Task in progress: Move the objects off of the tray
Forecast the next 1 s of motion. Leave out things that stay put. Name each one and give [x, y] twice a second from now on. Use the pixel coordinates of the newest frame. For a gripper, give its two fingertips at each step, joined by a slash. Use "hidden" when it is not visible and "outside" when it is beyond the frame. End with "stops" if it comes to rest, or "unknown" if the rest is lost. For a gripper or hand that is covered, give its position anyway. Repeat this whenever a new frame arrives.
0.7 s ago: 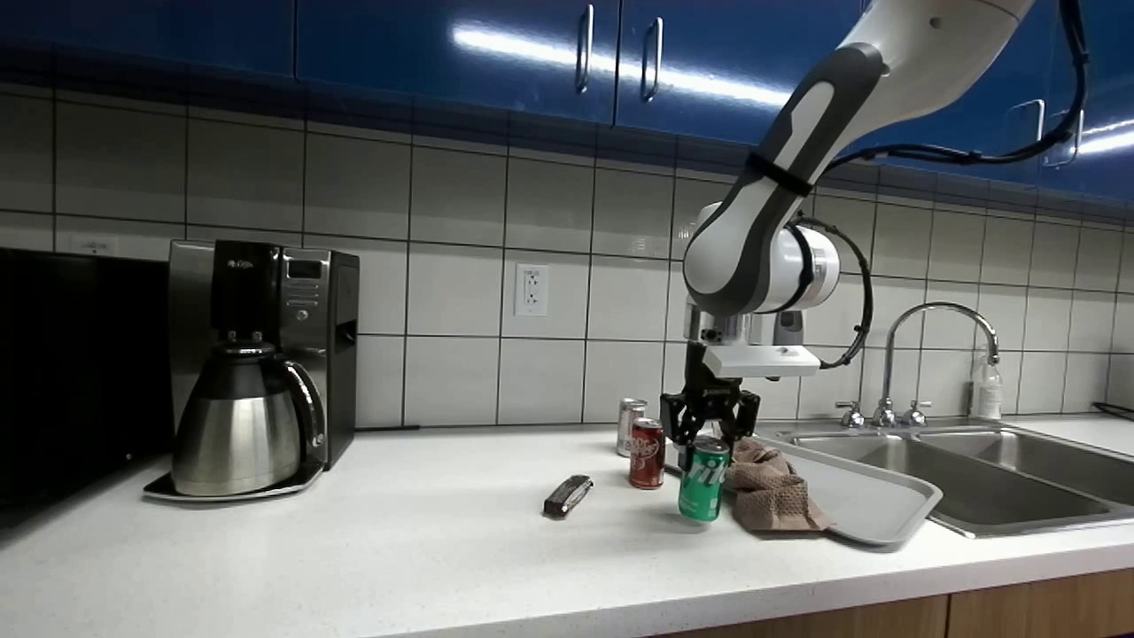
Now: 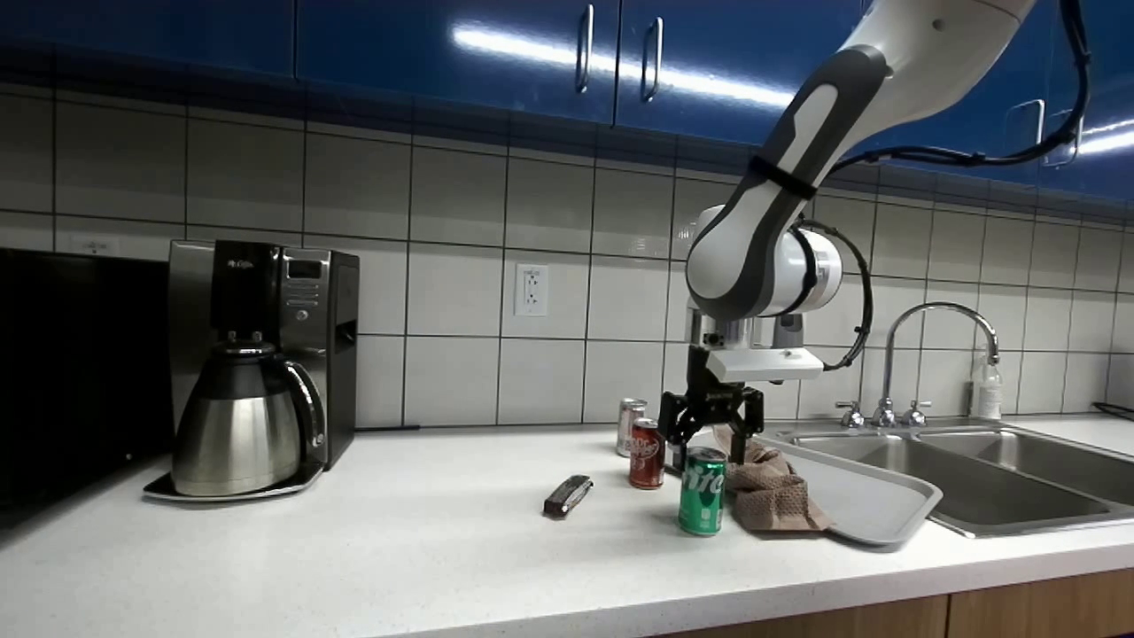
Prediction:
gripper: [733, 461]/[682, 469] [730, 448]/[679, 455] [735, 426]/[684, 434]

